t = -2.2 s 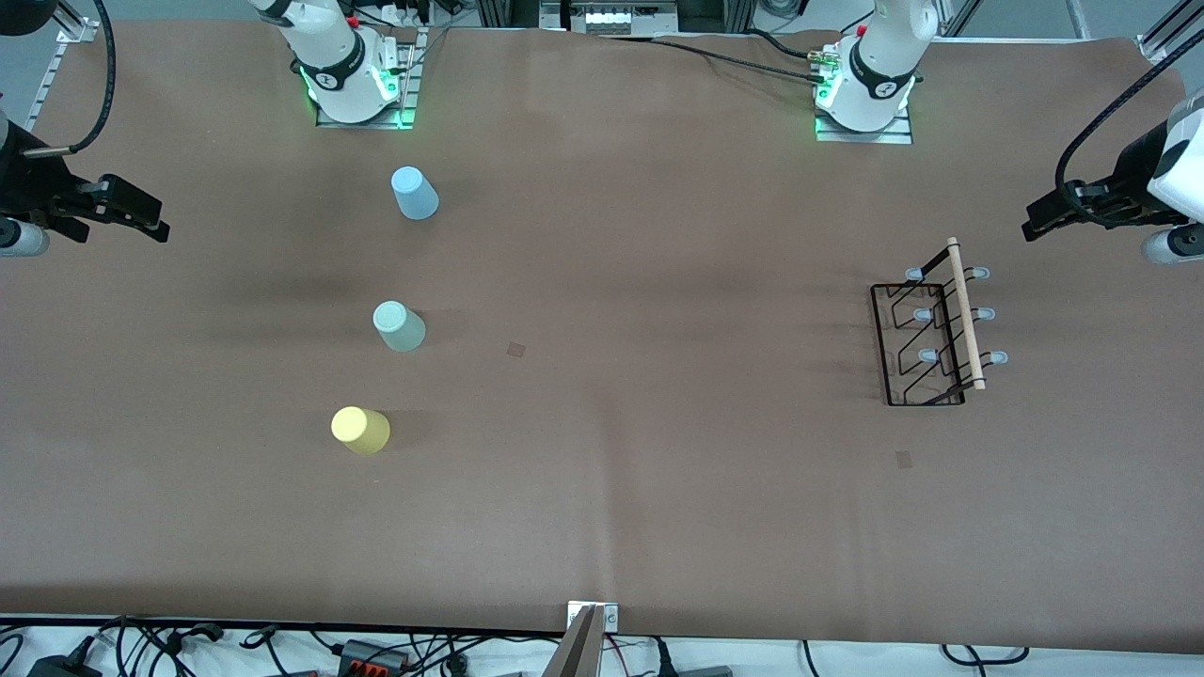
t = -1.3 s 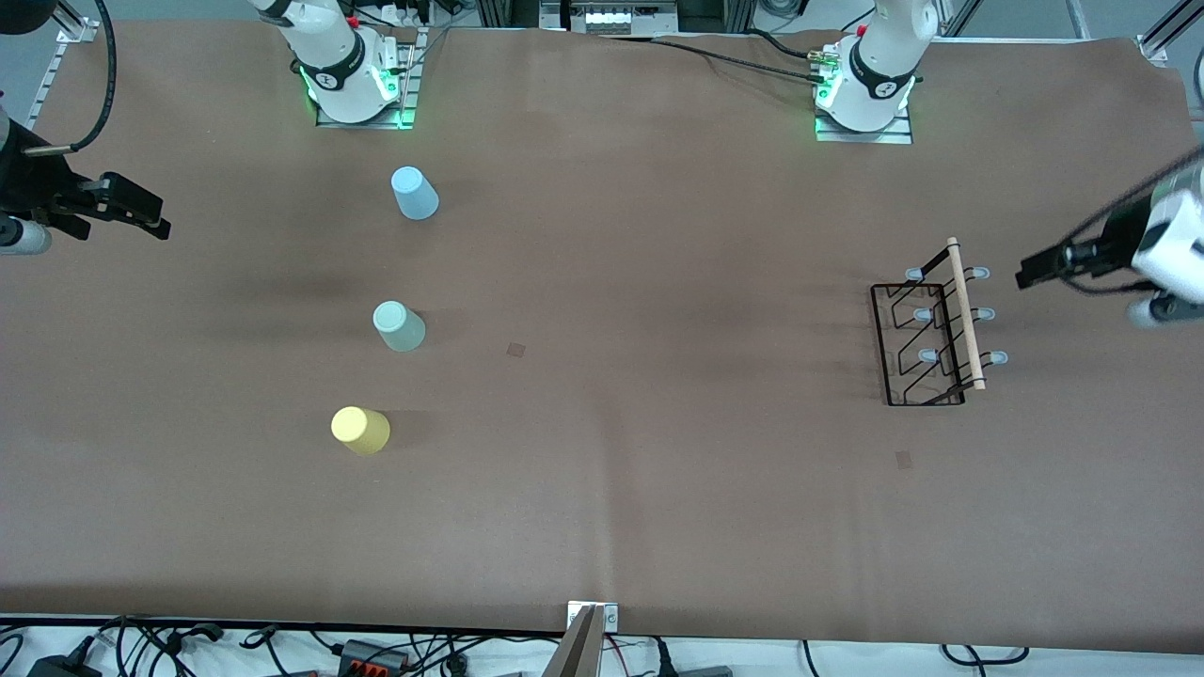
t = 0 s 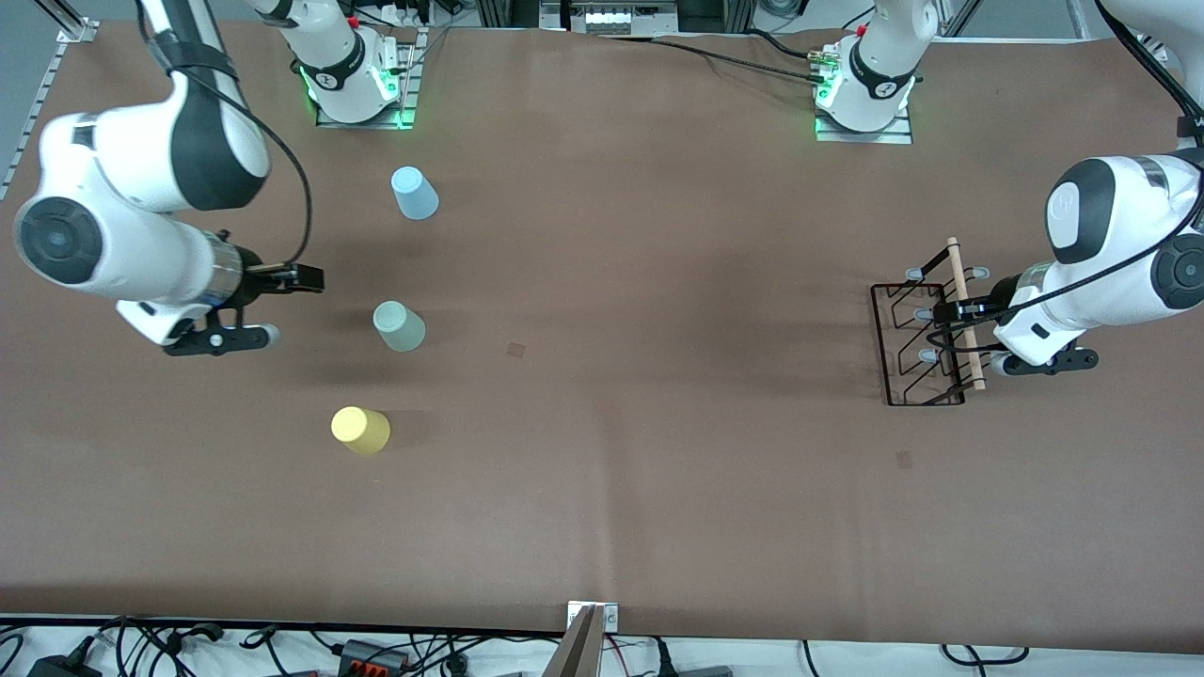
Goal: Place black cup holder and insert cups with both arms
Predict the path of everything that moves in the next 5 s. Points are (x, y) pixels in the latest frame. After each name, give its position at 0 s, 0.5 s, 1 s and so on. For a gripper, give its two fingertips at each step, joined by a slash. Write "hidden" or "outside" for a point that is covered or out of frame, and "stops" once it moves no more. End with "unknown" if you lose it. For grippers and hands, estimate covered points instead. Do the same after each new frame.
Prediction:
black wire cup holder with wooden handle: (931, 333) (934, 332) (919, 328) (842, 311) (726, 286) (630, 291) (600, 301) (587, 305) stops
pale green cup: (399, 325) (399, 325) (399, 325) (399, 325) (399, 325) (399, 325) (399, 325) (397, 328) (405, 323) (427, 305) hidden
robot's left gripper: (939, 317)/(984, 312) (960, 317)/(977, 316) (957, 312)/(966, 312) (866, 298)/(875, 300) (728, 264)/(737, 266) (617, 273)/(626, 274) (578, 285)/(587, 286) (574, 286)/(583, 287) (582, 288)/(613, 294) (707, 275)/(774, 274) (917, 273)/(991, 267)
robot's right gripper: (257, 291)/(317, 287) (280, 298)/(337, 295) (316, 320)/(371, 318) (352, 323)/(403, 326) (356, 316)/(405, 322) (359, 317)/(406, 326) (362, 316)/(409, 325) (373, 319)/(405, 325) (360, 320)/(396, 327) (425, 281)/(465, 280) (509, 225)/(549, 224)

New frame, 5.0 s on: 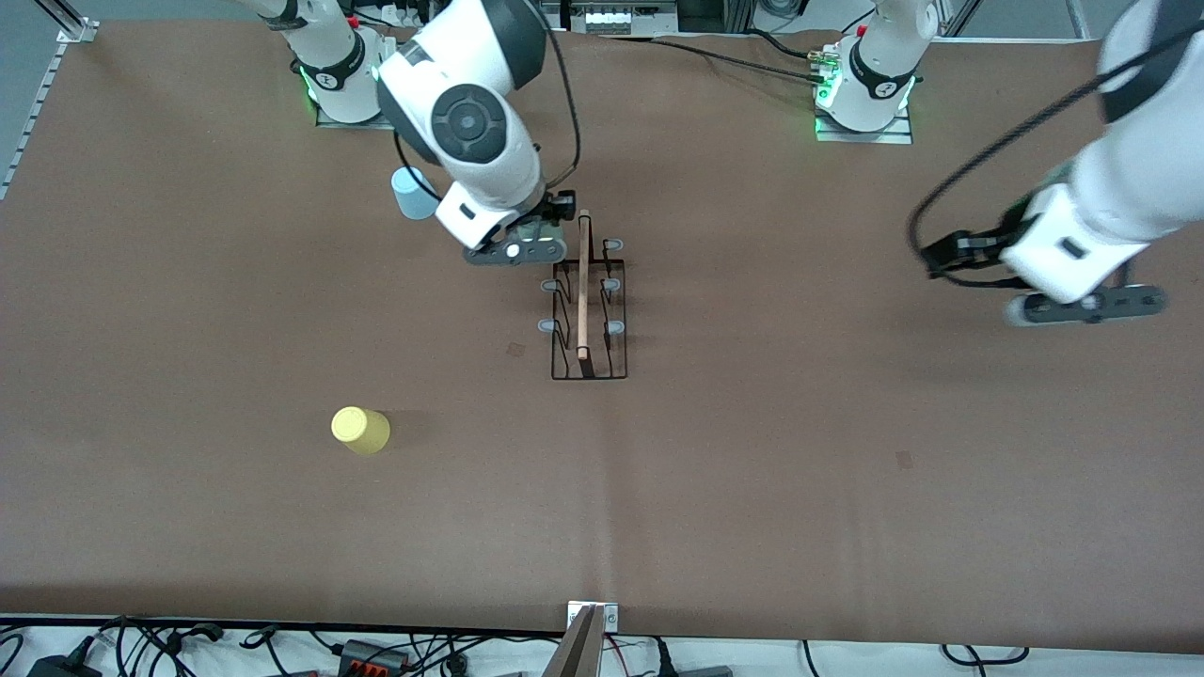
yellow cup: (361, 429) (361, 429) (361, 429) (361, 429) (361, 429) (361, 429) (361, 429) (361, 429) (365, 427) (410, 400) (455, 373)
robot's left gripper: (934, 270)/(1008, 264) (964, 256)/(1041, 253) (967, 259)/(1044, 258) (1004, 265)/(1083, 268) (1010, 231)/(1085, 229) stops
robot's right gripper: (514, 222)/(553, 221) (531, 226)/(568, 225) (536, 239)/(572, 238) (526, 242)/(578, 247) (451, 300)/(505, 320) (359, 385)/(412, 406) (325, 440)/(380, 444) (318, 444)/(373, 442) (328, 433)/(380, 430) (339, 429)/(375, 427) (395, 397)/(434, 390)

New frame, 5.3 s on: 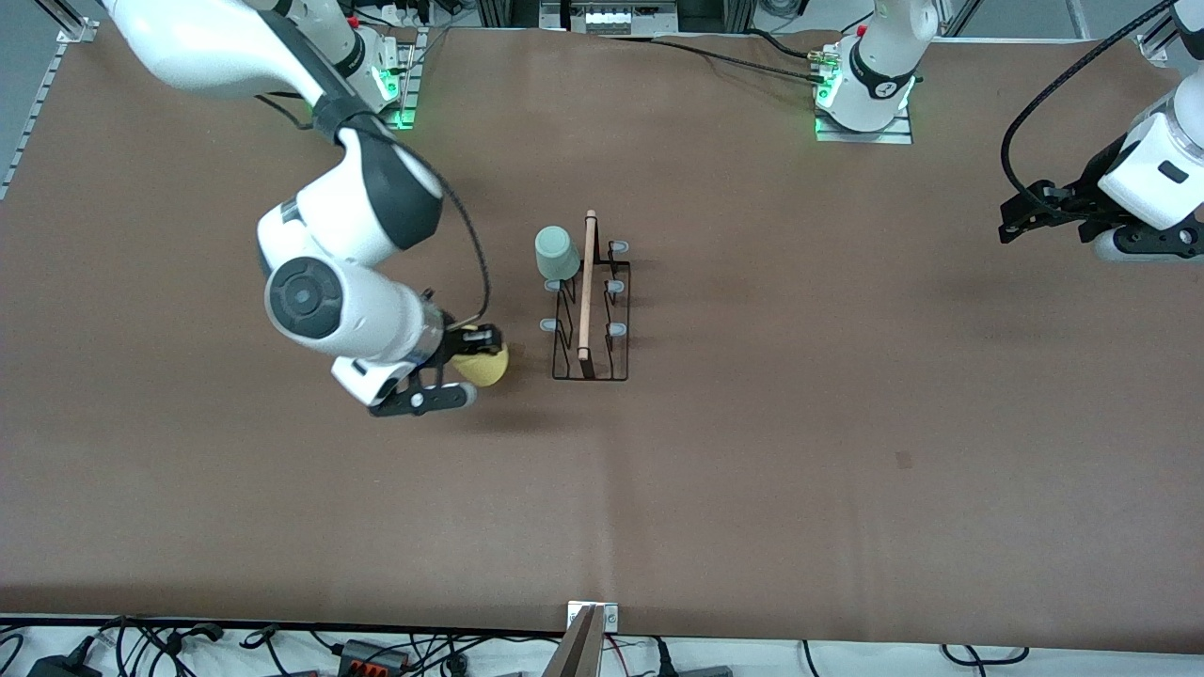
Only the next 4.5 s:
yellow cup: (478, 359) (530, 335) (549, 329) stops
robot's right gripper: (451, 355)/(491, 350) (502, 323)/(542, 320) (525, 320)/(564, 319) (530, 328)/(569, 327) (504, 327)/(561, 327) (391, 331)/(457, 332) (245, 348)/(316, 351) (69, 327)/(147, 328) (61, 265)/(140, 268) (95, 229)/(169, 231)

